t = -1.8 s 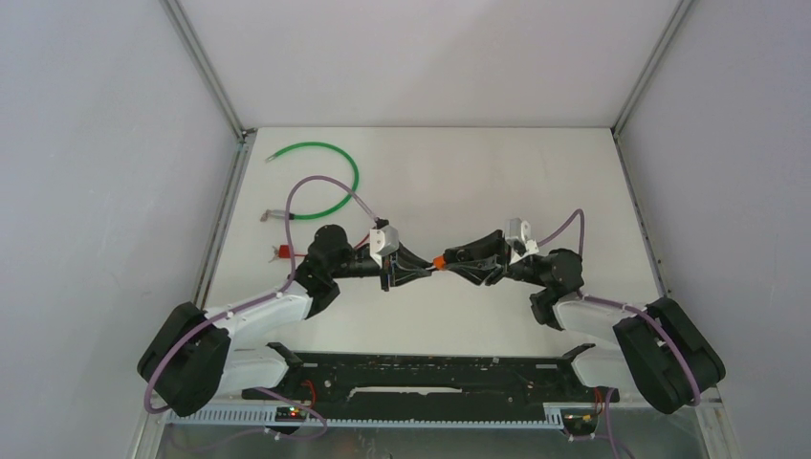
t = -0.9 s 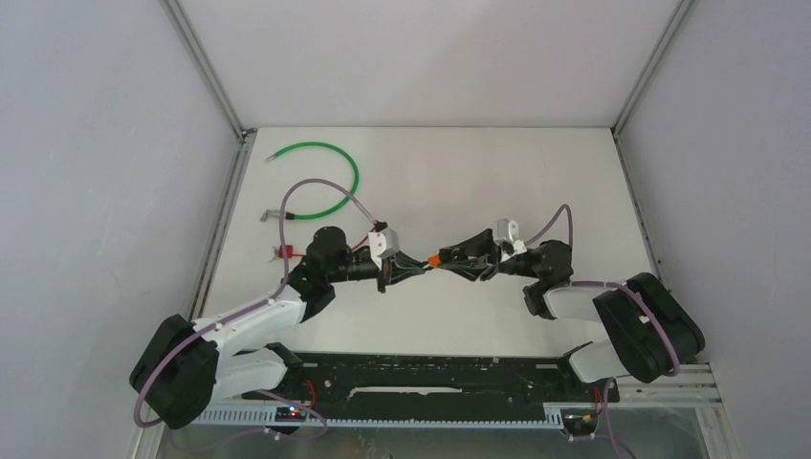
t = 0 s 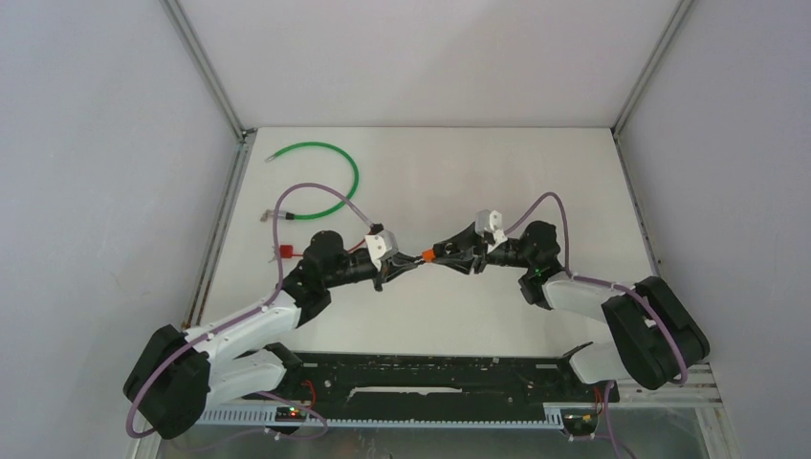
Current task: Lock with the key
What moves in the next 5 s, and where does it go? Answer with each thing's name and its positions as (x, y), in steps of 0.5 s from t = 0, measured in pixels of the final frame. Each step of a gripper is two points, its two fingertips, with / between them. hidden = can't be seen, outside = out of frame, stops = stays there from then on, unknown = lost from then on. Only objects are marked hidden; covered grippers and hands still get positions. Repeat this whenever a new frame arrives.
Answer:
robot's right gripper: (433, 255)/(434, 246) (427, 258)/(428, 249) (424, 263)/(425, 253) (424, 268)/(424, 258) (425, 270)/(426, 261) (422, 274)/(422, 265) (423, 276)/(423, 267) (431, 270)/(430, 261) (429, 271)/(428, 262) (430, 280)/(428, 256) (435, 271)/(436, 251)

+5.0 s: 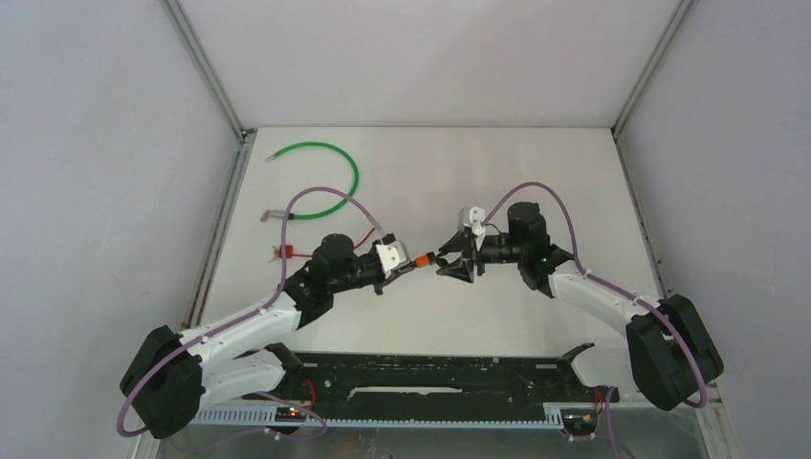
black-headed keys: (442, 262) (444, 266) (444, 266) (442, 270) (444, 270) (463, 252) (470, 242) (474, 261) stops
robot's left gripper: (414, 266)/(414, 266) (414, 268)/(414, 268) (414, 268)/(414, 268) (413, 271)/(413, 271) (412, 268)/(412, 268) (411, 262)/(411, 262) (412, 262)/(412, 262) (415, 262)/(415, 262) (425, 256)/(425, 256) (433, 244)/(437, 248) (419, 218)/(438, 235)
robot's right gripper: (437, 269)/(438, 250) (439, 258)/(440, 252) (439, 261)/(439, 253) (439, 261)/(439, 261) (442, 258)/(442, 258) (463, 240)/(463, 240) (471, 231)/(472, 230) (467, 234)/(468, 232) (454, 232)/(474, 217) (489, 206)/(518, 208) (505, 215)/(534, 224)

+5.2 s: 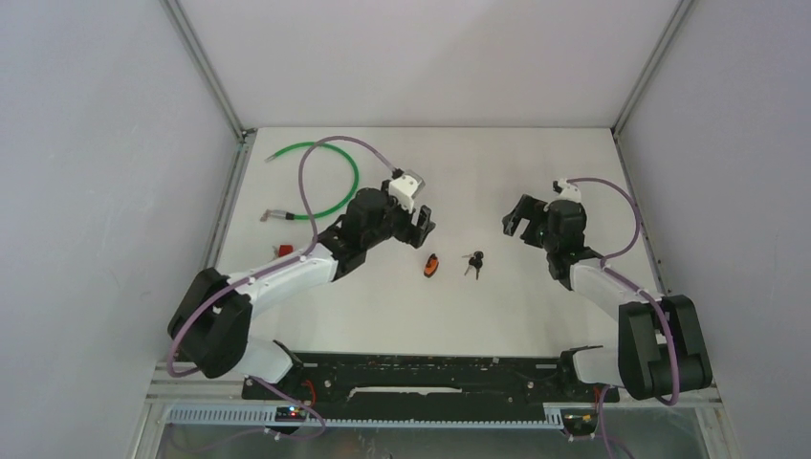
robot's left gripper: (410, 207)/(434, 224) (323, 209)/(359, 203) (288, 233)/(321, 215) (285, 241)/(315, 218) (260, 241)/(290, 215) (260, 249)/(288, 224) (278, 262)/(298, 234) (281, 265)/(293, 237) (279, 265)/(287, 239) (280, 259)/(285, 241) (284, 250)/(287, 240)

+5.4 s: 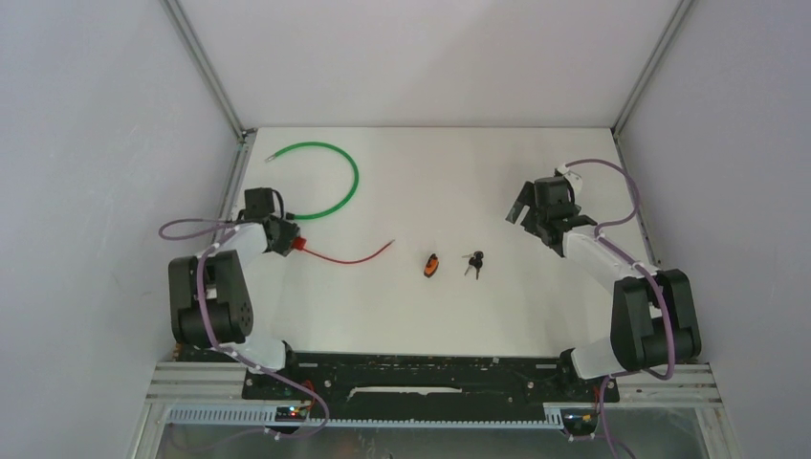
red cable lock: (337, 254) (360, 255) (381, 256) (404, 259) (425, 268) (435, 274) (436, 269) (438, 261) (442, 257) stops
robot's left gripper: (293, 246)/(298, 236) (325, 214)/(333, 208) (349, 213)/(359, 209) (372, 211)/(381, 208) (407, 222)/(414, 222) (418, 219)/(425, 219) (415, 213)/(421, 213) (403, 211)/(415, 211) (373, 205)/(400, 205) (364, 210)/(401, 225) (381, 228)/(405, 253)
robot's right gripper: (515, 214)/(546, 229) (506, 211)/(537, 222) (437, 235)/(459, 221) (415, 263)/(429, 239) (413, 262)/(428, 239) (416, 256)/(426, 241) (414, 251)/(419, 242) (419, 244)/(419, 244) (425, 243)/(425, 243) (432, 236)/(432, 236) (427, 242)/(427, 242)

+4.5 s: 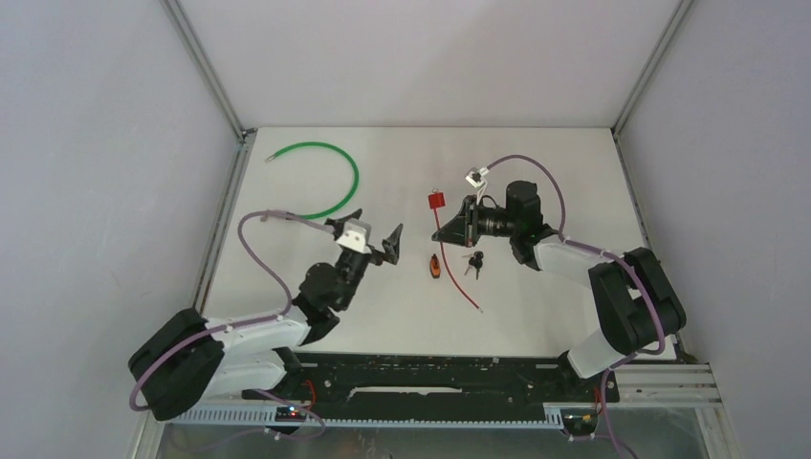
red cable lock: (449, 251) (446, 254) (446, 252) (439, 257) (434, 260) (442, 261) (443, 258) (441, 263) (439, 267) stops
robot's left gripper: (363, 209)/(400, 223) (380, 228)/(406, 253) (385, 232)/(401, 254) (385, 232)/(397, 252) (382, 229)/(393, 249) (364, 223)/(390, 243) (354, 234)/(389, 263) (393, 265)/(408, 303) (383, 260)/(400, 291) (389, 265)/(401, 289) (393, 266)/(400, 283)
robot's right gripper: (433, 235)/(433, 235) (427, 242)/(427, 242) (427, 240)/(427, 240) (423, 243)/(424, 242) (419, 260)/(420, 259) (423, 258)/(423, 258) (424, 256)/(424, 256) (418, 266)/(418, 265) (419, 272)/(419, 271) stops

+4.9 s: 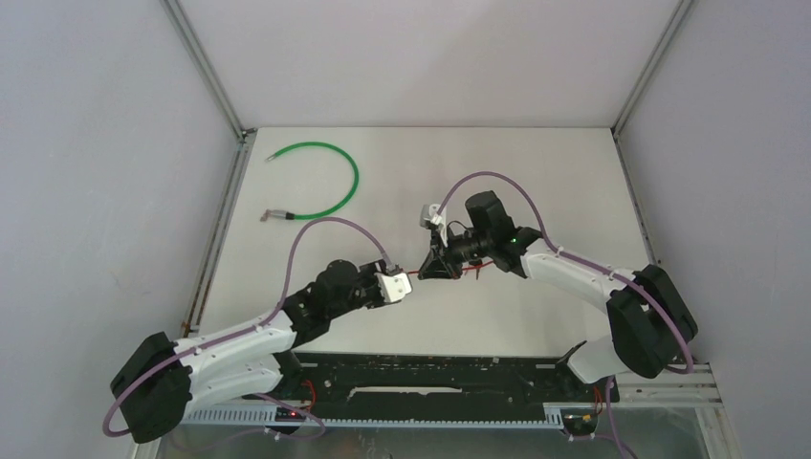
red cable lock: (437, 270) (437, 271) (437, 271) (437, 271) (437, 271) (440, 266) (439, 268) (438, 265) (435, 240) stops
robot's left gripper: (392, 266)/(399, 284) (395, 265)/(399, 279) (397, 269)/(399, 277) (402, 266)/(404, 276) (402, 260)/(407, 277) (400, 265)/(404, 280) (402, 270)/(403, 273) (398, 268)/(399, 271) (395, 239)/(397, 242) (402, 244)/(404, 247) (406, 249)/(408, 252)
robot's right gripper: (418, 275)/(418, 274) (419, 278)/(419, 277) (418, 278)/(418, 277) (418, 277)/(418, 277) (418, 277)/(418, 276) (420, 270)/(420, 270) (420, 271)/(420, 270) (429, 265)/(432, 251) (432, 258)/(444, 235) (444, 245)/(461, 227) (456, 230)/(478, 214)

